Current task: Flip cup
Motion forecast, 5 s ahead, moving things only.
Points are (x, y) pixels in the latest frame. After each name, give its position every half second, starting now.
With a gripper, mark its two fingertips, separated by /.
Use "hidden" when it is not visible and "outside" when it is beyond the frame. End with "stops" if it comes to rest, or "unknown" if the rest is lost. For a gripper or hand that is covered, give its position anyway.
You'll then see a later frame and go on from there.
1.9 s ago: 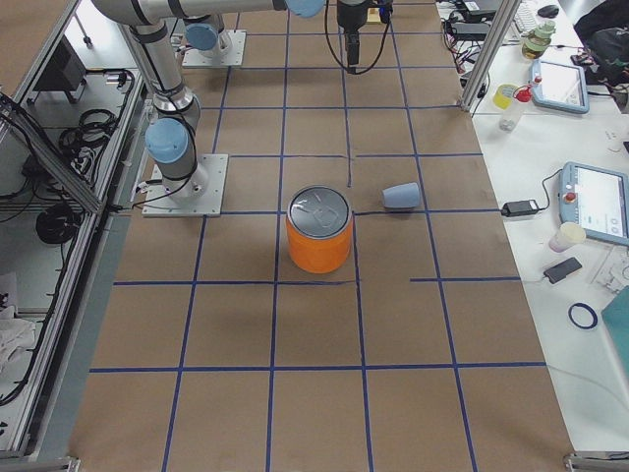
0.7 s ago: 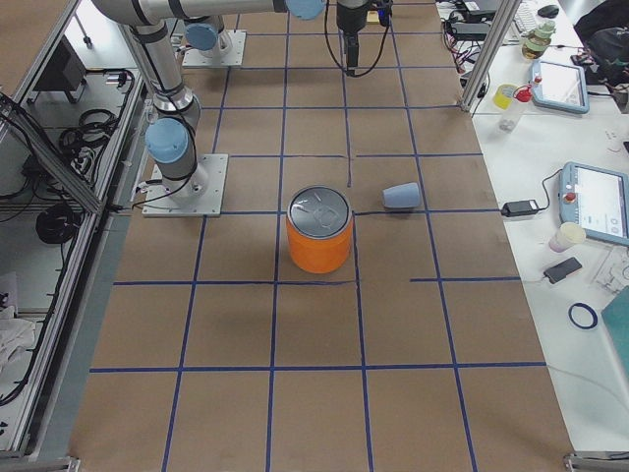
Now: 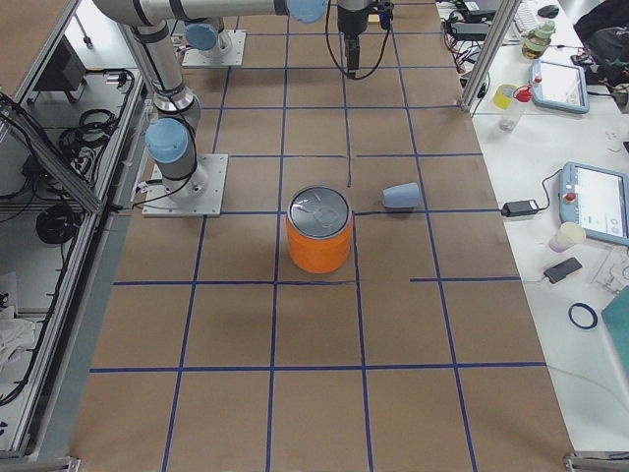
light blue cup: (402, 196) (402, 196) (402, 196) (402, 193) (403, 182) (404, 171) (394, 144) (375, 100) (363, 88) (357, 85) (356, 87)
robot's right gripper: (349, 58)/(351, 78) (370, 93)/(372, 113) (391, 145)/(394, 167) (396, 174)/(399, 195) (395, 188)/(397, 208) (397, 185)/(399, 202) (389, 137)/(398, 153) (365, 97)/(381, 106) (353, 94)/(371, 94) (347, 94)/(365, 93) (345, 98)/(363, 96)

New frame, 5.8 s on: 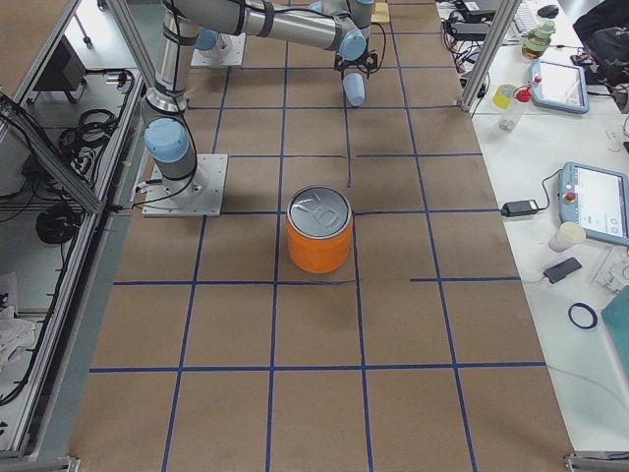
light blue cup: (354, 89) (354, 89) (354, 89) (354, 89) (354, 89) (354, 89) (354, 89) (354, 89) (354, 89) (356, 86) (362, 78)
robot's left gripper: outside outside outside (351, 12)/(355, 9) (353, 49)/(356, 42) (357, 65)/(361, 56) (357, 70)/(360, 61) (354, 77)/(358, 69) (353, 82)/(356, 75) (356, 80)/(356, 79) (365, 70)/(365, 70)
robot's right gripper: (343, 80)/(366, 79) (342, 69)/(368, 73) (337, 64)/(361, 76) (337, 54)/(347, 73) stops

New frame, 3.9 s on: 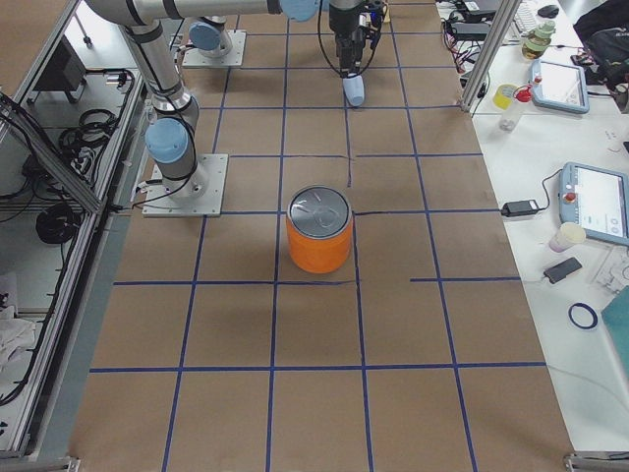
light blue cup: (354, 89) (356, 87) (359, 83) (368, 62) (375, 38) (378, 31) (378, 36) stops
robot's left gripper: (353, 81)/(357, 73) (355, 81)/(356, 80) (361, 74)/(361, 74) (370, 58)/(371, 58) (373, 32)/(373, 33) (380, 28)/(380, 28) (380, 34)/(380, 35) (378, 38)/(378, 39) (377, 28)/(380, 37) (369, 3)/(371, 13) outside

